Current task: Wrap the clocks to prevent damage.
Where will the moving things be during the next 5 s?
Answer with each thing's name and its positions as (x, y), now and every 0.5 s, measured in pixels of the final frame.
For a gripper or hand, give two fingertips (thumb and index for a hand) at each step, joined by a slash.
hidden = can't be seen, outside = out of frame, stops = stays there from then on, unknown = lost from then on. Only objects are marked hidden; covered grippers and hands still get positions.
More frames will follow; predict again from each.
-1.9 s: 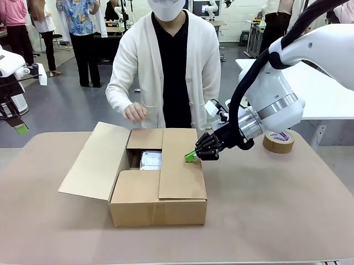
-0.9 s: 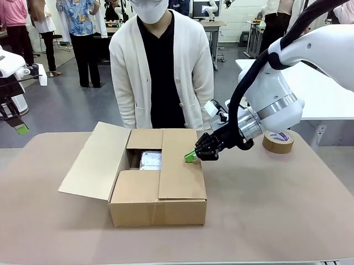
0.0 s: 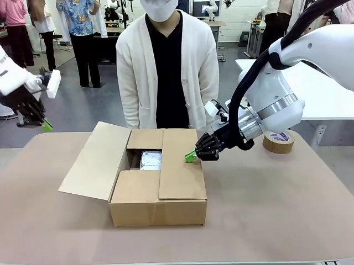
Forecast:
brown cardboard box: (145, 176) (145, 176) (145, 176) (145, 176) (145, 176) (145, 176) (145, 176) (145, 176) (149, 174) (155, 174) (158, 177)
robot's left gripper: (51, 130)/(51, 130) (67, 156)/(67, 156) (62, 157)/(62, 157) (64, 159)/(64, 158) (78, 167)/(78, 167) (88, 174)/(89, 174) (96, 172)/(96, 172) (103, 164)/(103, 164) (108, 159)/(108, 159) (118, 158)/(118, 158) (132, 157)/(132, 157)

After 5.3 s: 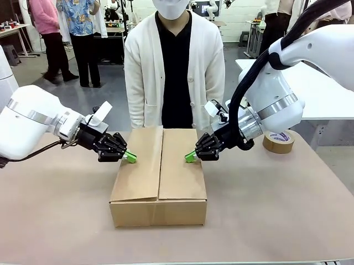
roll of brown packing tape: (278, 141) (278, 141) (273, 139) (246, 128) (220, 117) (197, 109) (179, 106) (165, 105) (163, 103) (164, 105) (166, 112)
hand on the left: outside outside outside outside outside (177, 100)/(177, 106) (175, 92)/(174, 98) (163, 91)/(162, 97) (163, 93)/(161, 98) (164, 100)/(162, 105) (160, 105)/(158, 110)
hand on the right: outside outside (245, 116)/(252, 122) (227, 110)/(234, 116) (208, 104)/(215, 110) (193, 97)/(198, 103) (177, 91)/(181, 98) (163, 88)/(168, 96) (163, 85)/(168, 96) (165, 86)/(170, 99) (164, 95)/(170, 105)

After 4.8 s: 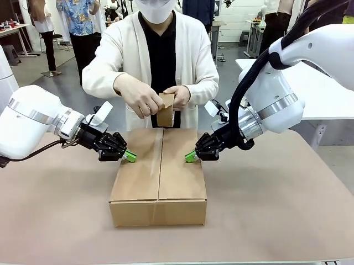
roll of brown packing tape: (166, 110) (166, 113) (165, 112) (163, 112) (161, 113) (160, 115) (160, 117) (159, 118) (160, 118) (160, 117) (158, 114)
hand on the left: (164, 104)/(161, 108) (157, 111)/(155, 117) (157, 131)/(154, 138) (158, 154)/(155, 162) (155, 183)/(152, 190) (161, 199)/(157, 206) (163, 206)/(158, 213) (163, 206)/(160, 214) (170, 199)/(163, 213) (181, 191)/(163, 211) (181, 189)/(164, 211)
hand on the right: (164, 92)/(170, 103) (164, 99)/(170, 107) (164, 99)/(167, 107) (162, 100)/(164, 107) (160, 101)/(163, 108) (160, 108)/(163, 113) (160, 110)/(163, 116) (159, 111)/(163, 117) (159, 112)/(163, 117) (158, 108)/(163, 115) (156, 103)/(161, 111)

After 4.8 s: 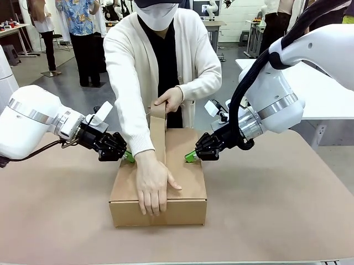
roll of brown packing tape: (158, 115) (158, 114) (160, 118) (160, 125) (160, 127) (160, 128) (160, 128) (161, 129) (161, 130) (181, 127) (215, 127)
hand on the left: (181, 189)/(164, 211) (181, 189)/(164, 211) (181, 189)/(164, 211) (181, 189)/(164, 211) (181, 190)/(164, 211) (181, 190)/(164, 211) (180, 184)/(164, 205) (175, 154)/(167, 171) (169, 133)/(169, 144) (166, 130)/(169, 136) (165, 130)/(169, 135)
hand on the right: (155, 103)/(161, 112) (156, 103)/(161, 110) (159, 109)/(163, 115) (159, 118)/(164, 123) (159, 120)/(164, 125) (160, 121)/(164, 125) (160, 122)/(165, 126) (159, 123)/(165, 127) (159, 123)/(165, 128) (178, 118)/(183, 123) (206, 114)/(211, 120)

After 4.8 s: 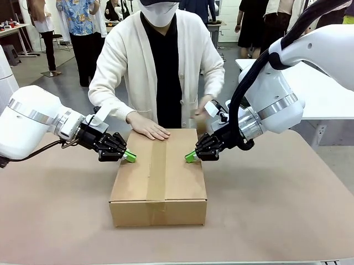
brown cardboard box: (159, 178) (159, 178) (159, 178) (159, 178) (159, 178) (159, 178) (159, 178) (159, 178) (159, 178) (162, 154) (165, 131)
roll of brown packing tape: (201, 124) (236, 133) (270, 142) (284, 145) stops
hand on the left: (165, 130)/(169, 135) (163, 130)/(167, 135) (161, 130)/(166, 136) (150, 126)/(150, 132) (141, 123)/(136, 129) outside outside (127, 123)/(123, 130) (127, 138)/(123, 153) (134, 119)/(129, 132) (141, 100)/(134, 112)
hand on the right: (196, 113)/(201, 118) (221, 116)/(227, 122) (246, 120)/(252, 126) (228, 126)/(233, 133) (200, 131)/(204, 138) outside outside (201, 119)/(204, 128) (200, 137)/(203, 155) (198, 119)/(204, 134) (196, 100)/(204, 113)
robot's left gripper: (135, 160)/(135, 160) (135, 160)/(135, 160) (135, 160)/(135, 160) (135, 160)/(135, 160) (135, 160)/(135, 160) (132, 157)/(132, 156) (92, 138)/(92, 138) (55, 134)/(55, 134) (56, 135)/(56, 135) (56, 135)/(56, 135) (53, 139)/(58, 132)
robot's right gripper: (187, 159)/(187, 159) (187, 159)/(187, 159) (187, 159)/(187, 159) (187, 159)/(187, 159) (187, 159)/(187, 159) (187, 158)/(187, 158) (207, 140)/(207, 140) (249, 129)/(249, 129) (250, 130)/(250, 130) (250, 130)/(250, 130) (260, 121)/(264, 132)

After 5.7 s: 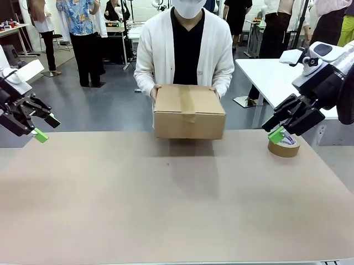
brown cardboard box: (189, 112) (223, 97) (249, 83) (272, 81) (295, 82) (310, 85) stops
hand on the left: (160, 86)/(154, 99) (186, 82)/(194, 95) (224, 76)/(236, 86) (254, 75)/(265, 84) (284, 77)/(293, 85) (301, 82)/(309, 90) (298, 89)/(304, 95) stops
hand on the right: (211, 89)/(218, 100) (214, 75)/(222, 81) (227, 66)/(235, 69) (246, 65)/(253, 68) (267, 65)/(272, 69) (279, 69)/(283, 73) (273, 75)/(279, 79) stops
robot's left gripper: (44, 141)/(58, 125) (42, 141)/(56, 124) (40, 138)/(54, 122) outside/(11, 106) outside outside outside stops
robot's right gripper: (266, 128)/(273, 140) (266, 128)/(274, 141) (268, 127)/(276, 139) (324, 87)/(340, 96) outside (353, 62)/outside (346, 66)/(353, 72) stops

